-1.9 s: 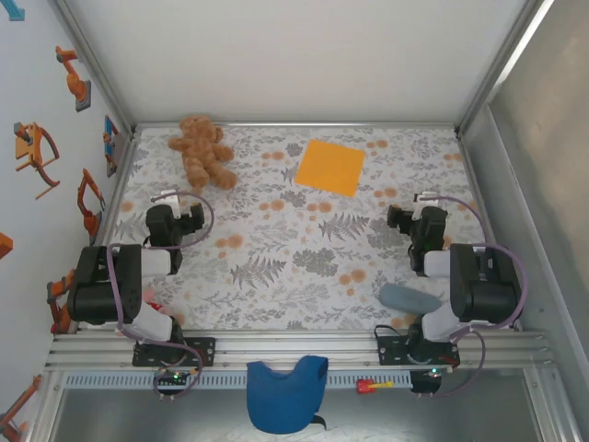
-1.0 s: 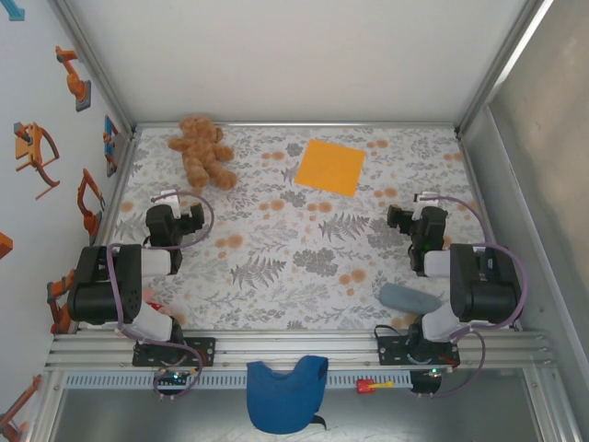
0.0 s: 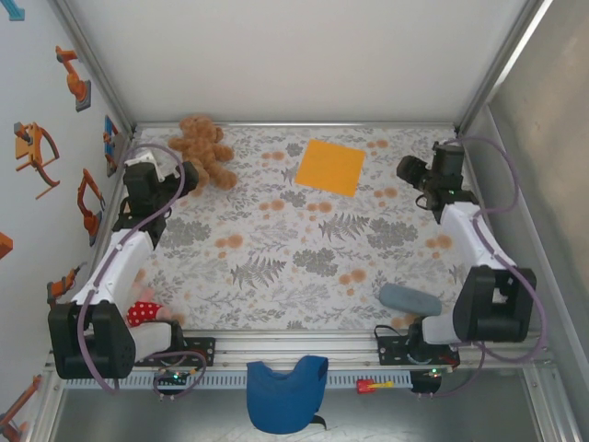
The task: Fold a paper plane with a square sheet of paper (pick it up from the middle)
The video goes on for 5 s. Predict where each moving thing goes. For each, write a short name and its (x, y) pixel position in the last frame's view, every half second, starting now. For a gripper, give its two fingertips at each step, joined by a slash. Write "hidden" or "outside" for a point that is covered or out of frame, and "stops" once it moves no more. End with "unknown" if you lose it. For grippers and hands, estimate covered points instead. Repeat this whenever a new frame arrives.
orange square paper sheet: (329, 168) (329, 168) (329, 169) (325, 183) (314, 217) (304, 251) (303, 249) (303, 247) (302, 244) (300, 242) (298, 240)
robot's left gripper: (159, 180)/(188, 168) (206, 199)/(226, 186) (219, 203)/(235, 192) (226, 203)/(243, 193) (242, 212)/(254, 205) (263, 241)/(268, 238) (272, 248)/(274, 248) (276, 246)/(277, 246) (277, 245)/(278, 244) (277, 244)/(280, 242) (277, 243)/(281, 240)
robot's right gripper: (405, 164)/(425, 175) (351, 173)/(357, 177) (349, 172)/(352, 174) (350, 189)/(353, 191) (329, 248)/(332, 249) (327, 240)/(330, 241) (329, 248)/(332, 249) (327, 247)/(331, 248) (320, 244)/(323, 246) (314, 241)/(317, 243) (311, 241)/(315, 243)

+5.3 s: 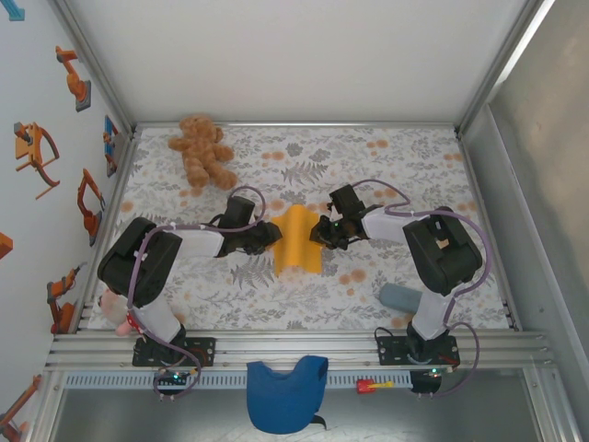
orange square paper sheet: (297, 239) (296, 238) (295, 238) (294, 239) (284, 225) (275, 208) (280, 190) (284, 180) (283, 185) (289, 185) (323, 182)
robot's left gripper: (276, 242)/(282, 238) (277, 239)/(287, 230) (277, 237)/(293, 223) (277, 240)/(296, 228) (279, 238)/(287, 234) (280, 212)/(284, 209) (281, 188)/(282, 185) (280, 176)/(279, 173) (275, 186)/(275, 182) (270, 195)/(273, 184) (236, 207)/(252, 194)
robot's right gripper: (311, 240)/(315, 242) (310, 240)/(313, 242) (307, 239)/(311, 242) (304, 240)/(308, 242) (308, 231)/(314, 234) (300, 205)/(313, 213) (292, 187)/(301, 197) (290, 175)/(294, 186) (298, 180)/(300, 185) (303, 185)/(303, 185) (332, 173)/(332, 173)

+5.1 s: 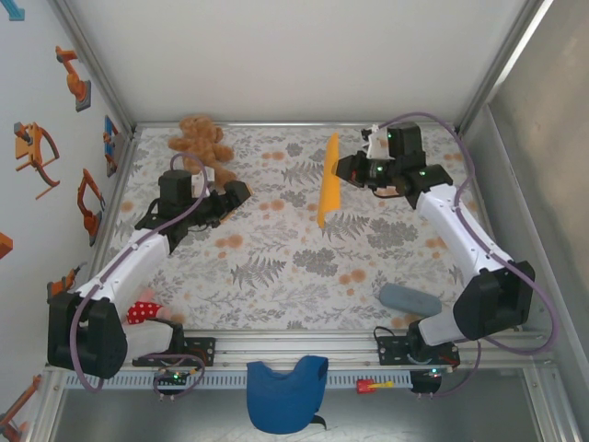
orange square paper sheet: (329, 181) (311, 210) (297, 232) (301, 234) stops
robot's left gripper: (234, 208)/(251, 195) (240, 223)/(258, 209) (258, 240)/(276, 229) (274, 239)/(291, 232) (284, 239)/(297, 234) (286, 239)/(298, 235) (288, 239)/(298, 236) stops
robot's right gripper: (332, 171)/(332, 171) (294, 210)/(294, 210) (293, 220)/(293, 220) (302, 229)/(302, 229) (311, 233)/(311, 234) (313, 236)/(313, 236) (313, 235)/(313, 235) (327, 228)/(332, 231) (329, 230)/(333, 232) (327, 230)/(331, 232) (325, 226)/(328, 227)

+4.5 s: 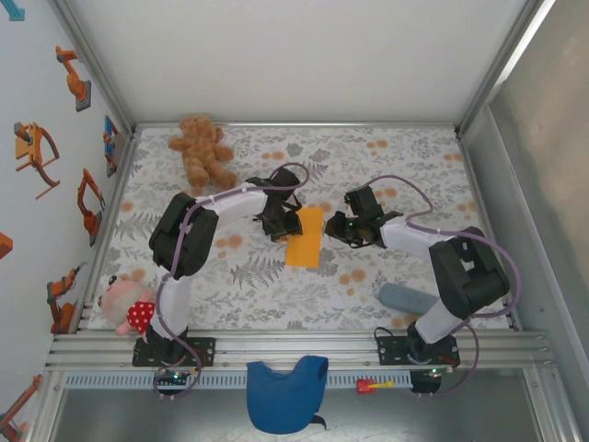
robot's left gripper: (287, 241)/(297, 239) (286, 242)/(298, 240) (286, 242)/(298, 240) (286, 242)/(298, 240) (286, 242)/(298, 240) (282, 235)/(296, 233) (296, 227)/(300, 225) (308, 239)/(309, 238) (307, 240)/(308, 240) (298, 241)/(299, 241) (279, 238)/(280, 238)
robot's right gripper: (327, 230)/(331, 232) (325, 226)/(328, 227) (319, 232)/(322, 233) (313, 234)/(315, 235) (315, 237)/(316, 237) stops

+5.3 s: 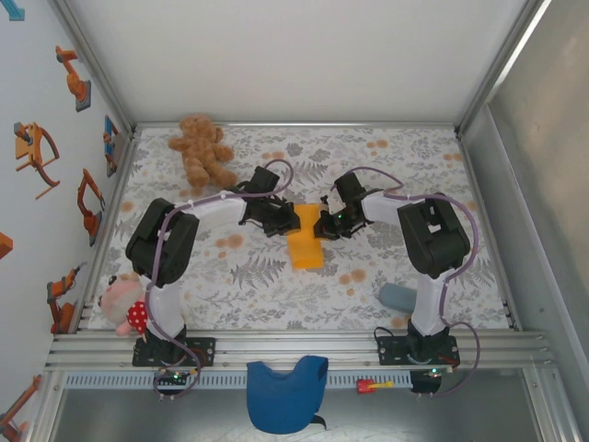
robot's left gripper: (299, 230)/(300, 229) (293, 232)/(294, 232) (291, 226)/(292, 225) (296, 226)/(296, 225) (286, 214)/(287, 214) (296, 218)/(297, 218) (283, 204)/(284, 204) (296, 214)/(297, 213) (298, 238)/(299, 238) (298, 238)/(298, 238) (301, 244)/(302, 244)

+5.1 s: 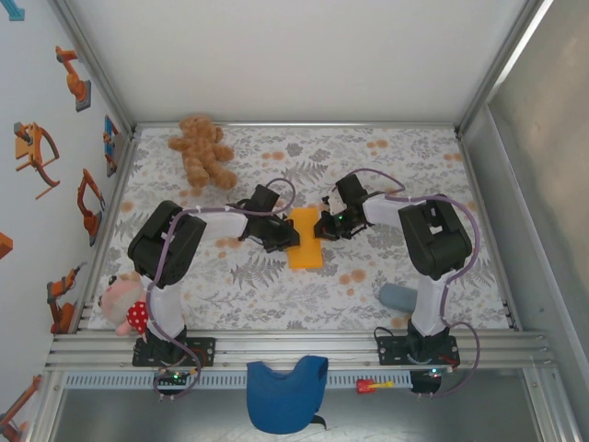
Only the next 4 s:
robot's left gripper: (300, 247)/(301, 246) (289, 250)/(289, 250) (297, 245)/(297, 244) (293, 255)/(293, 255) (296, 246)/(296, 246) (295, 262)/(296, 262) (285, 264)/(287, 264) (291, 233)/(294, 232) (290, 230)/(293, 228)
robot's right gripper: (315, 241)/(315, 241) (315, 241)/(316, 241) (315, 241)/(316, 241) (315, 241)/(316, 241) (316, 241)/(316, 241) (316, 241)/(316, 241) (315, 237)/(315, 237) (320, 219)/(333, 224) (327, 243)/(339, 249)

